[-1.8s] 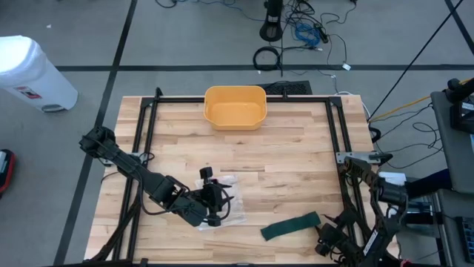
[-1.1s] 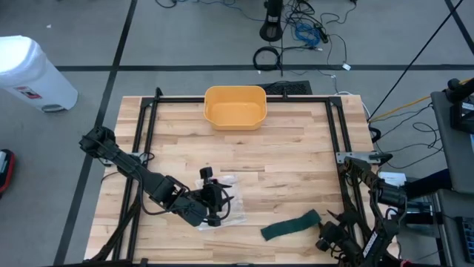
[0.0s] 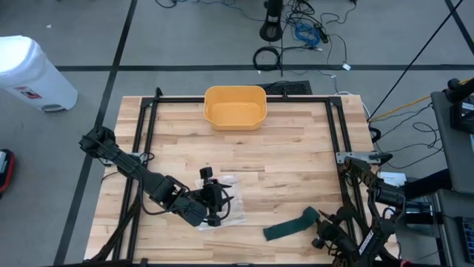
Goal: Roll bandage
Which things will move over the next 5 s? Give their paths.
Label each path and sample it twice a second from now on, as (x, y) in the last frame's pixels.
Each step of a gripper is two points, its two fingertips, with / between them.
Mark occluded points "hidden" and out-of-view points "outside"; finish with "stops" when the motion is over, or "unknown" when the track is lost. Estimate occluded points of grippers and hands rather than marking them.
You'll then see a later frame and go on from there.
dark green bandage: (292, 225) (292, 225) (292, 225) (291, 225) (291, 225) (291, 225) (290, 225) (289, 225) (285, 225) (282, 225) (272, 217)
robot's left gripper: (232, 186)/(234, 196) (232, 186)/(234, 196) (232, 186)/(234, 196) (232, 186)/(234, 196) (232, 186)/(234, 196) (232, 186)/(234, 196) (232, 186)/(234, 196) (232, 186)/(234, 196) (232, 183)/(234, 192) (231, 173)/(233, 182) (228, 171)/(231, 180)
robot's right gripper: (315, 215)/(319, 211) (314, 214)/(318, 210) (315, 217)/(319, 212) (315, 217)/(319, 212) (314, 215)/(316, 212) (314, 215)/(315, 213) (313, 216)/(316, 212) (313, 215)/(314, 213) (312, 218)/(313, 217) (296, 216)/(297, 215) (276, 206)/(277, 205)

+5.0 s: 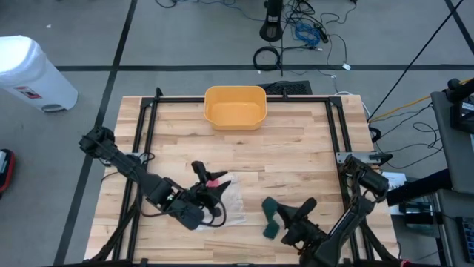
dark green bandage: (271, 217) (278, 204) (282, 200) (271, 181) (253, 191) (233, 216) (221, 219) (216, 220) (219, 217) stops
robot's left gripper: (228, 172)/(231, 181) (237, 195)/(237, 206) (245, 195)/(245, 206) (244, 189)/(245, 200) (228, 180)/(232, 190) (203, 209)/(205, 219) (195, 205)/(198, 215) (194, 204)/(198, 215) (198, 204)/(201, 215) (202, 203)/(205, 214) (210, 201)/(213, 212)
robot's right gripper: (276, 206)/(277, 204) (285, 195)/(286, 193) (294, 195)/(295, 192) (283, 174)/(285, 172) (254, 178)/(255, 176) (235, 212)/(234, 209) (222, 210)/(222, 207) (220, 205)/(220, 202) (223, 208)/(223, 205) stops

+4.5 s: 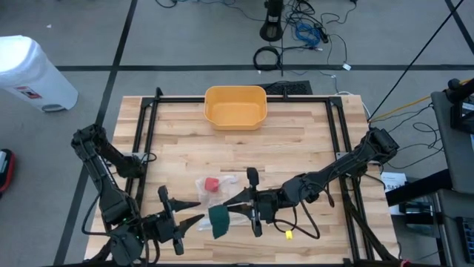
robot's left gripper: (202, 203)/(205, 214) (210, 201)/(213, 212) (209, 202)/(212, 213) (210, 199)/(214, 210) (210, 196)/(213, 207) (210, 199)/(212, 204) (212, 201)/(214, 206) (213, 197)/(215, 205) (211, 198)/(213, 204) stops

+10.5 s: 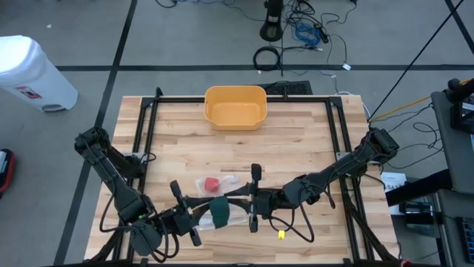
dark green bandage: (219, 212) (219, 212) (219, 212) (219, 213) (218, 214) (218, 213) (218, 216) (217, 214) (218, 215) (218, 217) (217, 223)
robot's right gripper: (223, 197)/(223, 194) (229, 193)/(231, 186) (245, 212)/(248, 200) (238, 234)/(239, 222) (236, 234)/(235, 230) (230, 220)/(226, 224) (225, 224)/(221, 231) (221, 221)/(217, 228) (218, 224)/(216, 228) (217, 228)/(217, 228) (220, 242)/(220, 242)

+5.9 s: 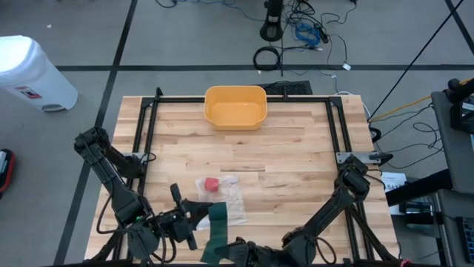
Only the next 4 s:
dark green bandage: (217, 233) (211, 232) (209, 230) (210, 223) (208, 221) (205, 225) (200, 227) (197, 226) (193, 241)
robot's left gripper: (214, 204)/(215, 207) (216, 215)/(217, 217) (217, 222)/(217, 225) (211, 223)/(211, 225) (206, 229)/(206, 232) (200, 238)/(200, 241) (193, 240)/(193, 243) (191, 246)/(191, 249) (189, 249)/(189, 251)
robot's right gripper: (215, 249)/(215, 249) (212, 241)/(212, 241) (206, 221)/(206, 221) (209, 210)/(209, 210) (210, 201)/(210, 201) (207, 200)/(207, 200) (205, 200)/(205, 200) (202, 192)/(204, 188) (208, 192)/(211, 185)

